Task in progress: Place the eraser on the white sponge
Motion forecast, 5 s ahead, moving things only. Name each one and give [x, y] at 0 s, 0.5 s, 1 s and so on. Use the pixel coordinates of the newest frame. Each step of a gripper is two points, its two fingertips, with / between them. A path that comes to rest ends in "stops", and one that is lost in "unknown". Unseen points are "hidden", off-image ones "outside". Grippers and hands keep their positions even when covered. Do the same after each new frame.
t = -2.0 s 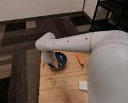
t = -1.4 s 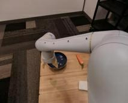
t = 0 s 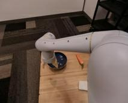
robot's right gripper: [45, 68]/[58, 66] [45, 68]/[58, 66] [45, 68]/[58, 66] [45, 68]/[58, 66] [48, 66]/[60, 65] [55, 64]/[67, 63] [66, 63]/[78, 61] [68, 62]/[80, 60] [71, 62]/[83, 60] [77, 62]/[88, 58] [85, 63]/[93, 56]

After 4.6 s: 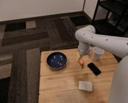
black rectangular eraser: [94, 69] [94, 69] [94, 69] [94, 69] [94, 69] [93, 69] [90, 70] [88, 74] [85, 79] [86, 84] [86, 85]
robot's right gripper: [79, 61]/[89, 57] [87, 63]/[95, 56] [89, 65]/[97, 59] [89, 68]/[97, 62] [89, 69]/[96, 64] [91, 66]/[92, 65] [87, 67]/[88, 67] [85, 71]/[85, 71] [82, 76]/[82, 75] [83, 80]/[84, 80] [83, 82]/[84, 81]

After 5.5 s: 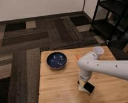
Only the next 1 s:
robot's right gripper: [83, 83]/[84, 81] [83, 83]/[84, 81] [80, 88]/[87, 76]

